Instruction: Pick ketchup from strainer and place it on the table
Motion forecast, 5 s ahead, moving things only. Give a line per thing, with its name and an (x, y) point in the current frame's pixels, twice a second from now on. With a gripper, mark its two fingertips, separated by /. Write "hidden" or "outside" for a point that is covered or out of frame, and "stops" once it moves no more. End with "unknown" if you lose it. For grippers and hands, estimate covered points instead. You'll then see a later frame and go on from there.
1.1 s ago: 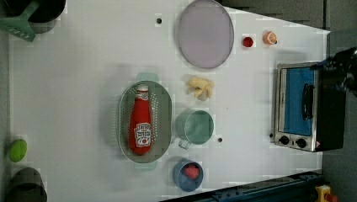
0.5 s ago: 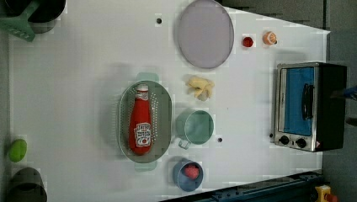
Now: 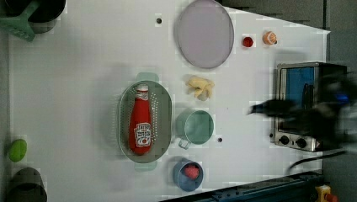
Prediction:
red ketchup bottle: (141, 121) (141, 121) (141, 121) (141, 121) (141, 121) (144, 120) (149, 120) (158, 116) (182, 102) (223, 86) (279, 71)
black robot gripper: (248, 111)/(278, 124) (181, 145)/(223, 125) (147, 151)/(181, 132) (139, 147)/(164, 127) (130, 145)/(153, 125) (131, 141)/(153, 121) (136, 137)/(157, 117) (143, 131)/(167, 112) (162, 118)/(193, 102) (203, 99)/(233, 88) (261, 79)/(288, 80)

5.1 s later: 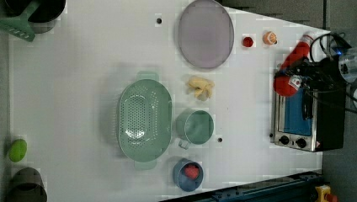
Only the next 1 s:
red ketchup bottle: (293, 67) (268, 81) (239, 94)
black robot gripper: (275, 75)/(301, 78) (254, 87)/(277, 86) (228, 99)/(247, 94)

